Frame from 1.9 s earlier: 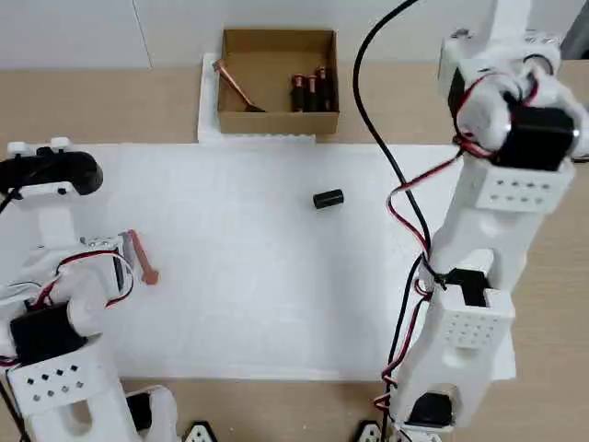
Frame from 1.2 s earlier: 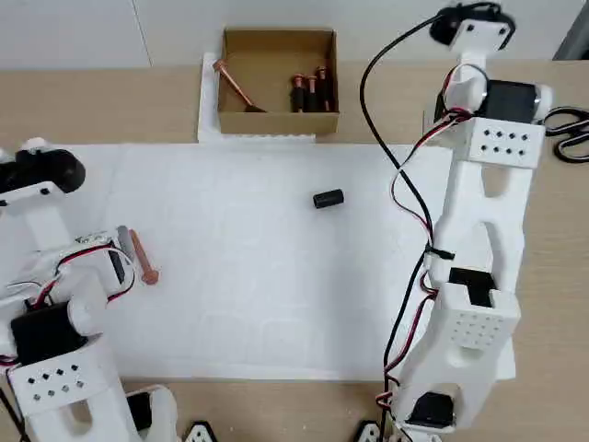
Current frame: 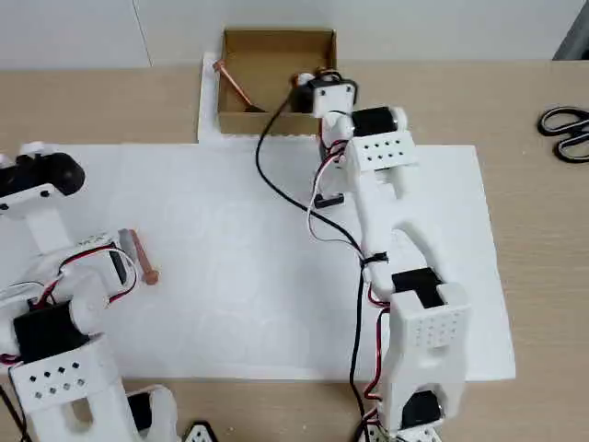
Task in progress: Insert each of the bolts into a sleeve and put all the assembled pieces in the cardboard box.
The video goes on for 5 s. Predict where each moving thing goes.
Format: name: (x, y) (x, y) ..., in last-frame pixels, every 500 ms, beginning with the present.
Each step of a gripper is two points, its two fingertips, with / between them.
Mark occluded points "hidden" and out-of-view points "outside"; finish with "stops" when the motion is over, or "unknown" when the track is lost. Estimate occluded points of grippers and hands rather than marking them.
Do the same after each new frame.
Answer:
black sleeve: (329, 199) (329, 200) (333, 207) (335, 211) (336, 214) (337, 217) (337, 218) (337, 218) (336, 218) (337, 218) (349, 210)
right gripper: (326, 179)/(350, 175) (311, 201)/(338, 191) (320, 209)/(349, 198) (326, 204)/(351, 199) (331, 197)/(350, 199) (335, 189)/(350, 200) (333, 194)/(347, 210) (330, 202)/(344, 223) (328, 208)/(341, 230) (329, 210)/(341, 228) (339, 206)/(356, 214)

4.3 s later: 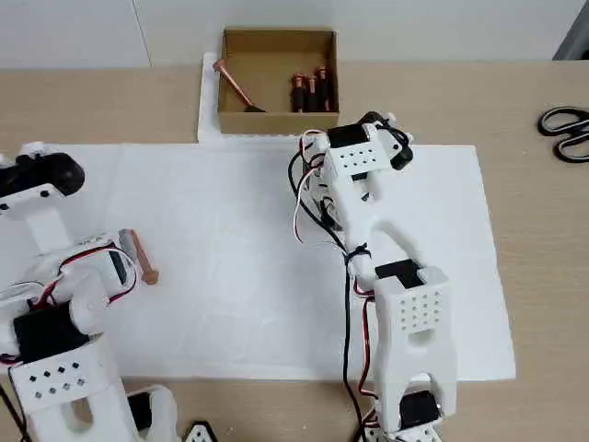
black sleeve: (336, 218) (338, 218) (352, 215) (356, 222) (354, 223) (362, 219) (378, 209) (380, 202) stops
copper bolt: (144, 257) (144, 257) (144, 257) (144, 257) (144, 257) (145, 257) (145, 257) (145, 257) (150, 256) (158, 254) (165, 219)
left gripper: (85, 241)/(125, 231) (85, 241)/(125, 231) (85, 241)/(125, 231) (85, 241)/(125, 231) (85, 241)/(125, 232) (85, 243)/(126, 235) (92, 250)/(131, 242) (108, 254)/(139, 245) (137, 262)/(162, 255) (149, 259)/(166, 256) (156, 234)/(168, 233)
right gripper: (329, 208)/(340, 229) (329, 212)/(343, 227) (340, 213)/(361, 217) (341, 223)/(367, 220) (339, 225)/(366, 221) (349, 220)/(374, 217) (364, 212)/(390, 207) (366, 205)/(392, 199) stops

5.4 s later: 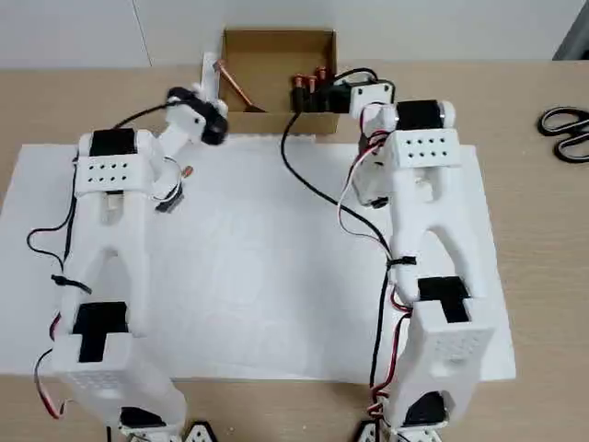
copper bolt: (171, 185) (198, 207) (219, 226) (219, 229) (219, 229) (219, 229) (219, 229) (218, 229) (214, 237) stops
left gripper: (160, 209)/(170, 211) (182, 217)/(187, 223) (198, 217)/(200, 226) (192, 187)/(208, 194) (195, 180)/(223, 178) (188, 217)/(217, 199) (187, 241)/(216, 217) (190, 243)/(213, 224) (191, 240)/(207, 227) (195, 230)/(210, 226) (198, 233)/(213, 230)
right gripper: (371, 203)/(397, 197) (388, 188)/(414, 183) (401, 177)/(428, 172) (401, 177)/(428, 172) (399, 177)/(426, 172) (390, 178)/(417, 173) (385, 179)/(412, 173) (385, 179)/(411, 173) (385, 179)/(411, 173) (385, 178)/(412, 172) (388, 174)/(415, 169)

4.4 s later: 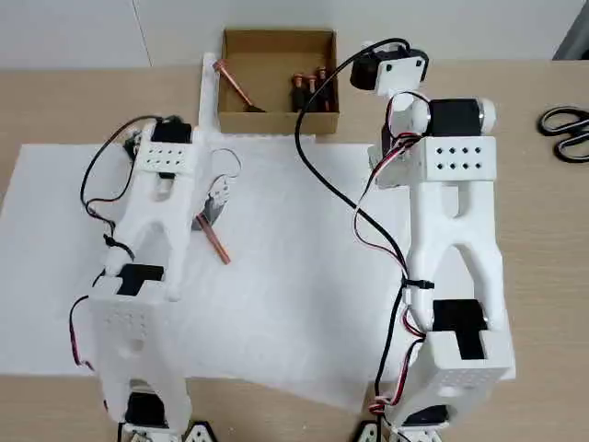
copper bolt: (211, 236) (211, 237) (212, 238) (213, 239) (215, 236) (218, 234) (218, 210) (210, 181) (198, 173) (208, 149) (241, 146)
left gripper: (194, 229)/(209, 226) (197, 232)/(212, 229) (200, 235)/(215, 232) (202, 239)/(218, 236) (205, 235)/(220, 233) (207, 231)/(222, 229) (209, 205)/(223, 204) (202, 174)/(220, 172) (192, 166)/(210, 163) (202, 142)/(221, 140) (234, 138)/(253, 137)
right gripper: (385, 179)/(411, 173) (388, 175)/(415, 170) (391, 171)/(418, 166) (394, 168)/(421, 163) (394, 168)/(421, 163) (394, 168)/(421, 163) (391, 169)/(419, 163) (392, 188)/(421, 181) (390, 221)/(417, 212) (355, 230)/(380, 220) (317, 232)/(340, 220)

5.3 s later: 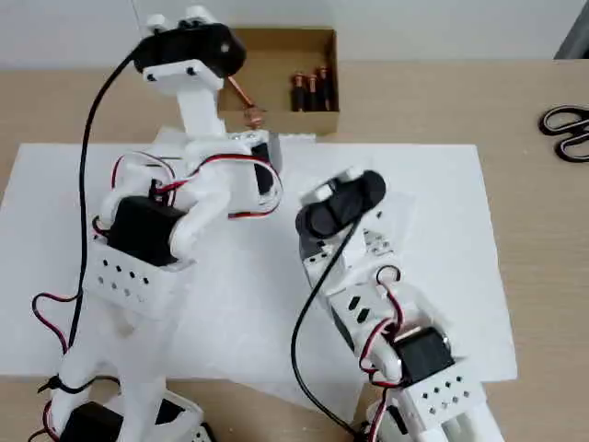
copper bolt: (256, 144) (252, 143) (247, 143) (265, 159) (295, 186) (295, 190) (295, 194) (297, 205) (296, 220) (296, 226) hidden
left gripper: (248, 136)/(268, 134) (244, 133)/(264, 131) (239, 131)/(259, 128) (256, 145)/(276, 144) (288, 173)/(305, 174) (287, 178)/(306, 179) (288, 182)/(306, 183) (289, 194)/(307, 195) (288, 210)/(306, 212) (287, 216)/(307, 218) (280, 207)/(316, 212)
right gripper: (306, 234)/(329, 222) (305, 235)/(327, 224) (303, 237)/(325, 226) (302, 239)/(323, 229) stops

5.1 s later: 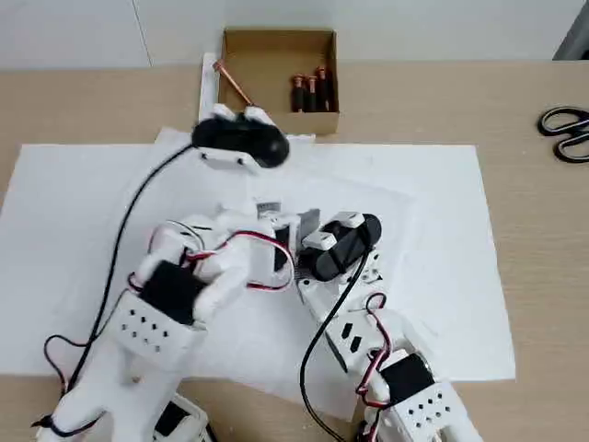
copper bolt: hidden hidden hidden (293, 55) hidden hidden hidden hidden (286, 99) stops
left gripper: (279, 204)/(318, 211) (205, 204)/(240, 210) (174, 209)/(208, 216) (174, 212)/(208, 222) (175, 213)/(209, 222) (175, 213)/(209, 222) (175, 213)/(209, 222) (173, 209)/(209, 215) (161, 202)/(203, 202) (146, 212)/(193, 208) (149, 249)/(193, 246)
right gripper: (299, 240)/(320, 230) (325, 227)/(346, 218) (320, 145)/(341, 136) (293, 80)/(314, 72) (279, 74)/(301, 67) (274, 82)/(300, 74) (270, 89)/(299, 80) (288, 52)/(319, 43) (326, 24)/(357, 18) (363, 69)/(396, 65) (387, 131)/(421, 127)

